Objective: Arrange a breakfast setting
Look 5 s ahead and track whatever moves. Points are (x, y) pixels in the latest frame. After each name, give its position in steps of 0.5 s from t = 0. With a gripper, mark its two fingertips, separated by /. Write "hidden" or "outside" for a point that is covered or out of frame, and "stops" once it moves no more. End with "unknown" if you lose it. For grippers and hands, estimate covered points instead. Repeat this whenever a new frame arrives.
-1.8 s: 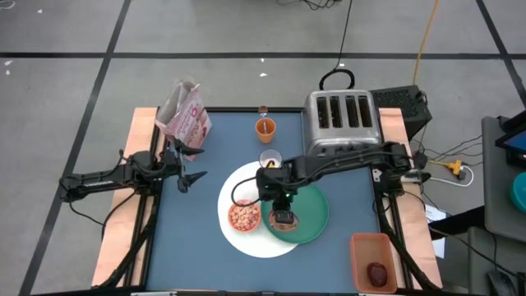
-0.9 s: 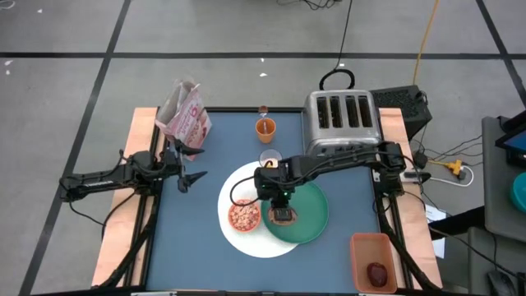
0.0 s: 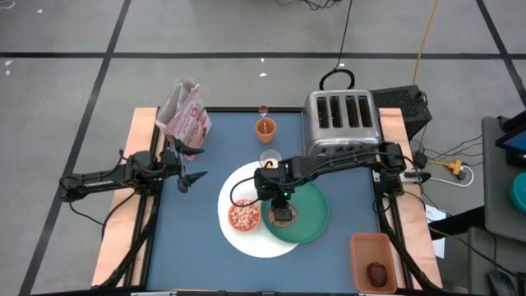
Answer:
robot's right gripper: (273, 211)/(272, 203) (273, 209)/(272, 199) (289, 215)/(289, 204) (319, 227)/(321, 215) (344, 252)/(350, 242) (367, 266)/(379, 262) (372, 274)/(384, 271) (378, 277)/(390, 273) (376, 278)/(392, 273) (371, 279)/(392, 272) (371, 277)/(392, 271)

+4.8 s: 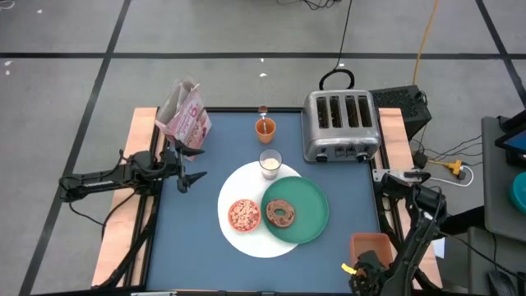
robot's right gripper: (371, 278)/(392, 271) (372, 277)/(392, 271) (369, 276)/(390, 269) (368, 281)/(388, 274) (369, 276)/(387, 268) (365, 274)/(383, 266) (365, 275)/(383, 267) (364, 278)/(382, 269) (364, 281)/(381, 271) (366, 280)/(380, 272) (369, 277)/(383, 270)

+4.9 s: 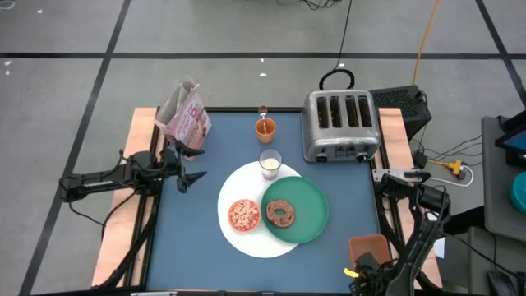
robot's right gripper: (368, 278)/(382, 272) (367, 273)/(381, 266) (365, 258)/(379, 250) (334, 233)/(346, 224) (313, 215)/(323, 203) (304, 197)/(315, 186) (297, 198)/(303, 186) (298, 197)/(304, 185) (295, 201)/(301, 189) stops

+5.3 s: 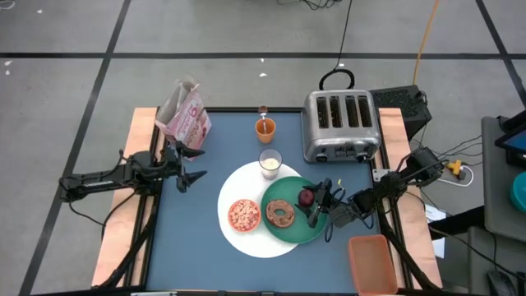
robot's right gripper: (294, 204)/(302, 188) (294, 203)/(301, 187) (294, 201)/(301, 183) (298, 196)/(304, 177) (290, 176)/(300, 157) (284, 148)/(298, 130) (282, 132)/(296, 117) (272, 118)/(286, 108) (261, 116)/(275, 107) (260, 120)/(274, 113) (257, 119)/(270, 112)

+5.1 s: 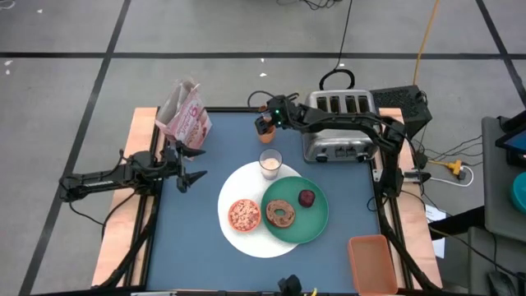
robot's right gripper: (257, 118)/(271, 112) (253, 116)/(267, 109) (254, 117)/(268, 110) (256, 117)/(266, 111) (256, 115)/(264, 111) (256, 114)/(263, 110) stops

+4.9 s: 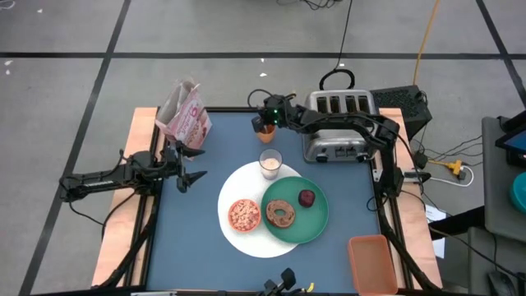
blue and white striped straw: (265, 123) (265, 122) (257, 129) (248, 137) (241, 148) (240, 158) stops
robot's left gripper: (205, 153)/(207, 172) (205, 153)/(207, 172) (204, 151)/(206, 170) (203, 150)/(204, 168) (202, 147)/(200, 164) (211, 150)/(209, 166) (221, 149)/(221, 167) (242, 149)/(247, 168) (244, 157)/(246, 166) (244, 161)/(245, 162) (244, 161)/(245, 163)
robot's right gripper: (259, 111)/(259, 111) (259, 106)/(260, 106) (254, 102)/(254, 102) (242, 115)/(242, 115) (234, 132)/(234, 131) (231, 142)/(231, 141) stops

